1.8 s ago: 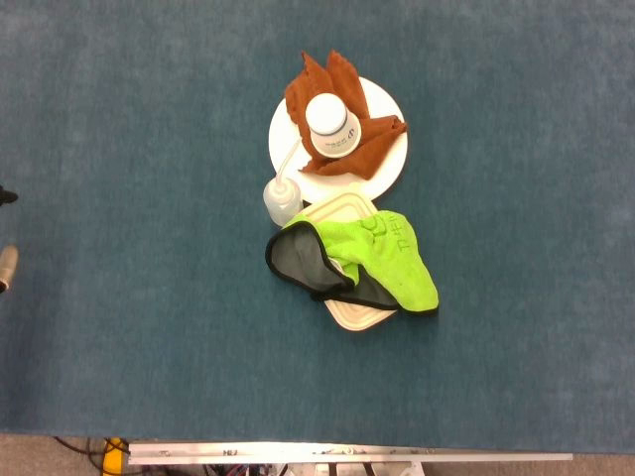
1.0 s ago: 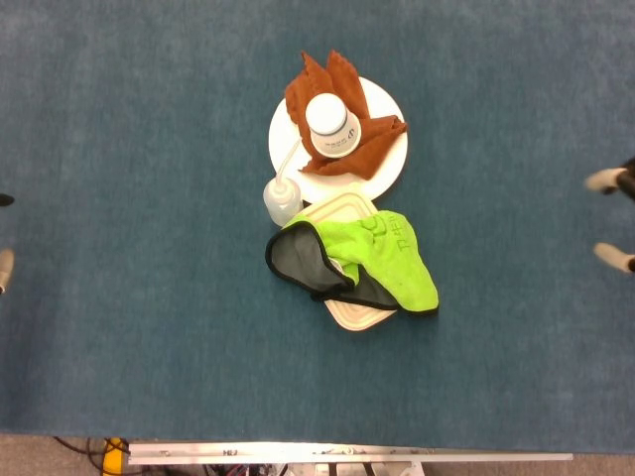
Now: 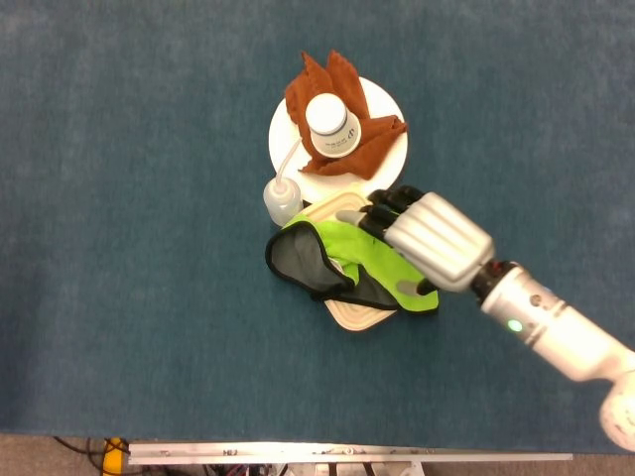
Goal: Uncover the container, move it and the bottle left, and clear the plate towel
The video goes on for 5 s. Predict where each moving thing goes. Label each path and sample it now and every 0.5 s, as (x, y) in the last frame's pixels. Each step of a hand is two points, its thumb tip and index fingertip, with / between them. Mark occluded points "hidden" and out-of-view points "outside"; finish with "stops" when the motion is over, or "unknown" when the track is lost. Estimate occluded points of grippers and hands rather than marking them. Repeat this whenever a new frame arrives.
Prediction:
green and grey cloth: (355, 262) (353, 266) (382, 242) (428, 222) (479, 210) (494, 205) stops
left robot hand: outside outside outside outside outside outside (89, 231)/(101, 161) (171, 238)/(192, 167) (233, 234)/(239, 163) (265, 232)/(274, 159) (275, 227)/(290, 164)
right robot hand: (400, 286)/(338, 215) (370, 290)/(316, 232) (394, 254)/(359, 207) (437, 226)/(415, 184) (491, 215)/(473, 170) (523, 205)/(499, 147) (551, 185)/(524, 105) (573, 179)/(556, 89) (597, 189)/(586, 95) (614, 193)/(607, 98) (624, 196)/(621, 100)

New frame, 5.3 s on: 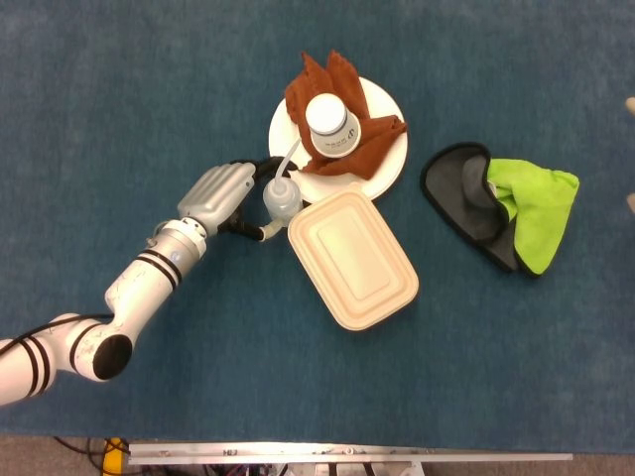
translucent squeeze bottle: (283, 198) (281, 193) (239, 177) (168, 170) (161, 174) (151, 172) stops
left robot hand: (279, 223)/(297, 168) (280, 220)/(291, 176) (238, 202)/(247, 157) (169, 194)/(176, 152) (157, 200)/(163, 147) (145, 198)/(143, 121) (122, 178)/(119, 91) (130, 200)/(143, 114) (174, 252)/(217, 187) (218, 281)/(279, 235) (250, 276)/(313, 235)
right robot hand: (629, 198)/(628, 102) (630, 199)/(630, 102) (632, 198)/(633, 101) (625, 200)/(624, 105) (626, 204)/(626, 108) (628, 203)/(630, 106) (628, 203)/(630, 107) (624, 206)/(625, 110) (624, 209)/(625, 114) (629, 212)/(630, 117) outside

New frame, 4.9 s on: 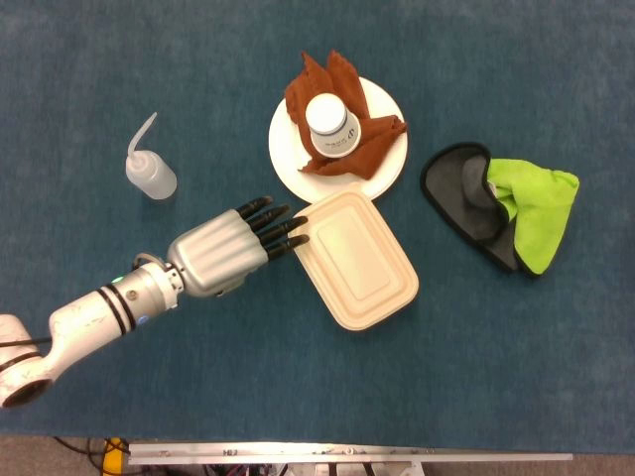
beige lidded container: (353, 259) (353, 259) (353, 259) (353, 259) (353, 259) (344, 258) (279, 249) (247, 241) (241, 240) stops
left robot hand: (243, 281)/(308, 238) (277, 258)/(334, 221) (281, 261)/(340, 225) (250, 256)/(306, 214) (208, 255)/(260, 208) (191, 256)/(242, 205) (182, 253)/(232, 202) (179, 252)/(230, 201) (189, 256)/(241, 205) (226, 269)/(281, 226) (253, 285)/(313, 248)
right robot hand: outside outside (593, 242)/(575, 178) (533, 280)/(496, 229) (477, 320)/(430, 282) (449, 311)/(409, 276) (386, 308)/(337, 269) (349, 307)/(300, 268) (361, 291)/(313, 246) (455, 217)/(419, 156) (539, 165)/(513, 90)

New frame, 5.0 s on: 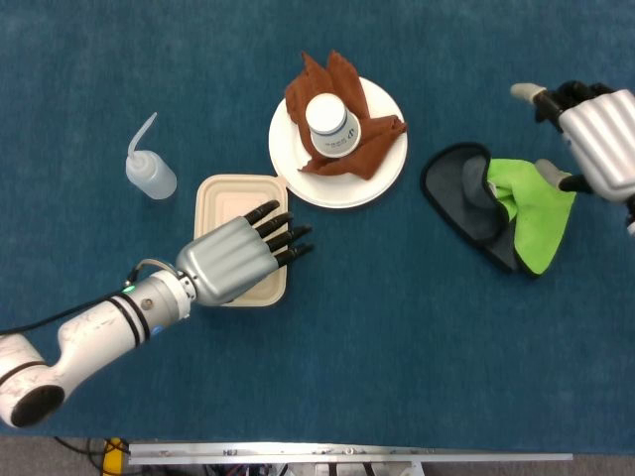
translucent squeeze bottle: (150, 172) (150, 172) (137, 167) (91, 163) (81, 165) stops
beige lidded container: (241, 240) (241, 239) (199, 236) (193, 240) stops
left robot hand: (253, 285)/(313, 248) (262, 290)/(304, 257) (225, 289)/(255, 258) (227, 292)/(261, 255) (216, 286)/(251, 249) (169, 238)/(202, 188) (117, 220)/(145, 167) (95, 230)/(122, 173) (65, 246)/(90, 186) (54, 258)/(79, 196) (48, 265)/(72, 205)
right robot hand: (539, 165)/(513, 90) (556, 170)/(535, 94) (556, 174)/(534, 99) (556, 179)/(535, 105) (562, 181)/(540, 108) (566, 180)/(539, 107) (533, 176)/(500, 91) (459, 169)/(418, 88) (402, 162)/(359, 84) (374, 156)/(333, 76) (345, 160)/(306, 82)

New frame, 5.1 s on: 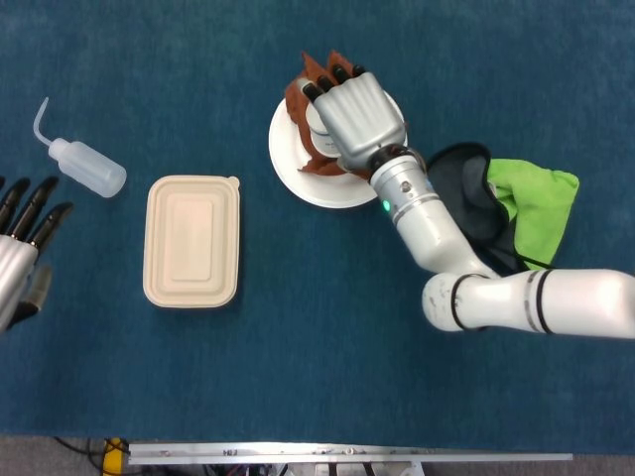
white paper cup with blue stripe: (333, 126) (335, 128) (347, 124) (393, 103) (463, 96) (482, 107) (473, 123) (467, 133) (468, 131) (473, 129) (477, 126)
left robot hand: (48, 267)/(70, 206) (50, 276)/(76, 213) (53, 272)/(81, 211) (78, 249)/(113, 190) (159, 225)/(199, 163) (237, 207)/(277, 145) (275, 195)/(315, 135) (293, 186)/(330, 128) (307, 177)/(339, 124) (320, 171)/(347, 127) (326, 176)/(345, 145)
right robot hand: (339, 162)/(301, 84) (345, 154)/(315, 89) (363, 148)/(335, 81) (411, 128)/(390, 60) (477, 121)/(469, 54) (497, 133)/(490, 69) (488, 148)/(480, 85) (484, 158)/(473, 95) (483, 157)/(474, 95) (489, 153)/(480, 92) (492, 151)/(485, 90)

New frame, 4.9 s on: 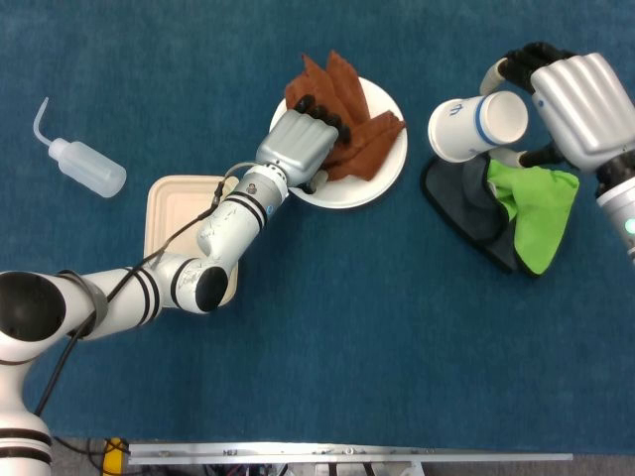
white paper cup with blue stripe: (476, 127) (478, 124) (474, 128) (463, 133) (439, 132) (398, 138) (365, 143) (345, 142) (336, 147) stops
brown towel: (339, 123) (328, 142) (312, 175) (307, 220) (292, 261) (293, 277) (294, 284) stops
left robot hand: (325, 175)/(347, 139) (325, 182)/(335, 166) (317, 203)/(326, 189) (305, 250)/(314, 237) (287, 282)/(296, 269) (277, 277)/(295, 256) (257, 254)/(284, 221) (231, 229)/(257, 192) (219, 214)/(245, 175) (206, 203)/(231, 160) (180, 194)/(204, 145)
right robot hand: (491, 152)/(484, 90) (493, 150)/(486, 89) (489, 153)/(481, 92) (480, 158)/(470, 97) (455, 156)/(443, 96) (415, 159)/(399, 104) (384, 161)/(364, 107) (368, 161)/(343, 99) (361, 156)/(325, 77) (372, 181)/(319, 93) (390, 234)/(325, 155)

